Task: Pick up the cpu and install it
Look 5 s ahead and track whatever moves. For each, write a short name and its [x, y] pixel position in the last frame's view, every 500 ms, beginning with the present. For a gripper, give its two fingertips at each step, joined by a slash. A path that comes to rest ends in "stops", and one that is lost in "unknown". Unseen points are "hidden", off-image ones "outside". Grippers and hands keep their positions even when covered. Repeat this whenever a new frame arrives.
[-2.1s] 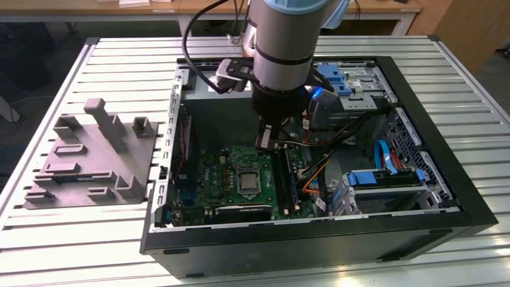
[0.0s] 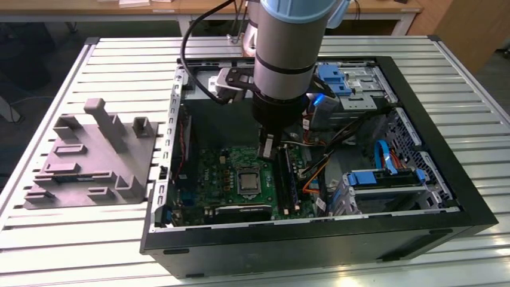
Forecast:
gripper: [269, 161]/[269, 161] [269, 161]/[269, 161] [269, 162]/[269, 162] [269, 163]/[269, 163] [269, 164]/[269, 165] [268, 166]/[268, 166] [267, 167]/[267, 167] [268, 168]/[268, 169] [268, 170]/[268, 171] [268, 173]/[268, 173] [268, 175]/[268, 175]

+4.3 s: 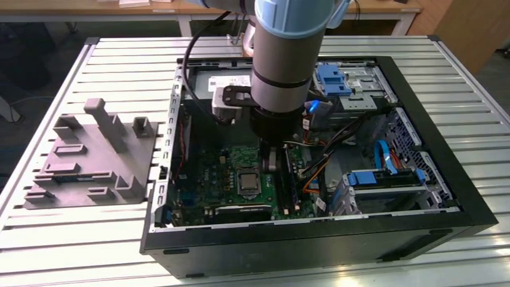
gripper: [268, 172]/[268, 172] [268, 174]/[268, 175] [268, 176]/[268, 177] [268, 178]/[268, 178] [268, 180]/[268, 180] [268, 182]/[268, 183] [268, 184]/[268, 184] [267, 185]/[267, 186] stops

